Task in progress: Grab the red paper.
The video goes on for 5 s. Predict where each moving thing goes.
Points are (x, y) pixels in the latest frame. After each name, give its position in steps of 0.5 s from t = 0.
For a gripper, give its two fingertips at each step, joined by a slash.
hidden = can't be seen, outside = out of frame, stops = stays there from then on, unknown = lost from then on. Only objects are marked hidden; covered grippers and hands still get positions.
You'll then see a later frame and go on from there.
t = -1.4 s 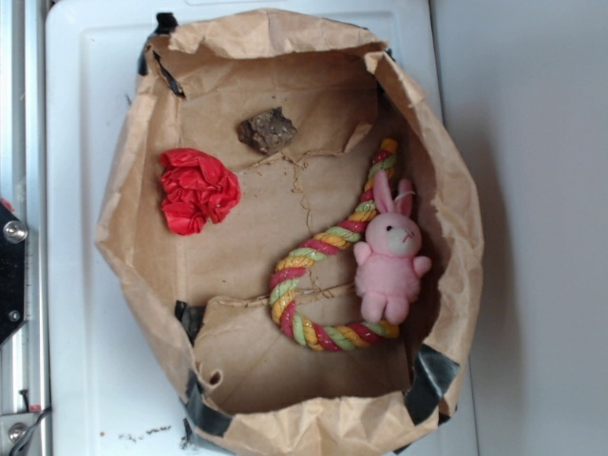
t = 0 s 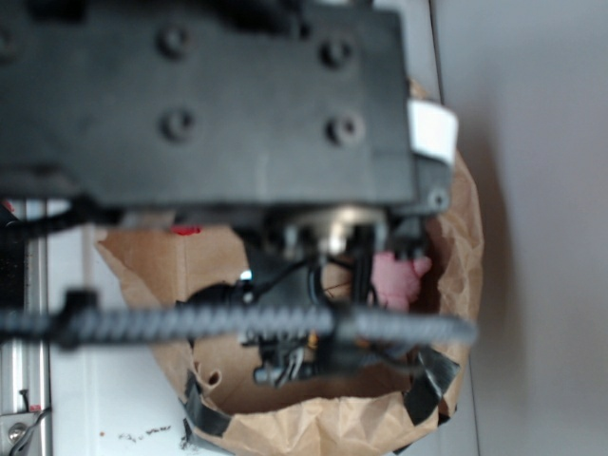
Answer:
black robot gripper: (285, 162)/(285, 318) (264, 142)/(252, 290) (242, 123)/(219, 261) (149, 170)/(138, 311) (93, 198)/(90, 340) (109, 190)/(103, 331) (147, 166)/(136, 304) (167, 143)/(156, 282) (192, 135)/(182, 274) (220, 140)/(212, 267) (238, 128)/(229, 249)

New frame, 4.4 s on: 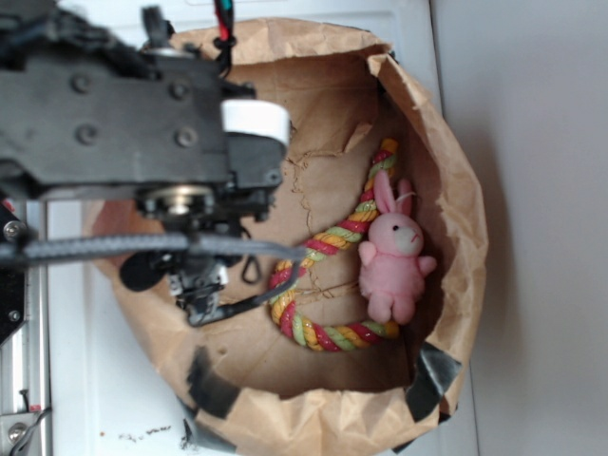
crumpled red paper: hidden hidden (198, 191) (198, 191) (198, 191) (191, 202) (185, 213) (183, 225) (198, 221) (211, 212) (247, 190)
black robot gripper: (217, 142)/(209, 271) (234, 131)/(226, 253) (252, 127)/(244, 242) (257, 140)/(253, 244) (237, 157)/(237, 252) (215, 173)/(211, 251) (192, 188)/(184, 249) (176, 202)/(167, 255) (193, 195)/(187, 250) (205, 185)/(199, 241) (237, 162)/(228, 219)

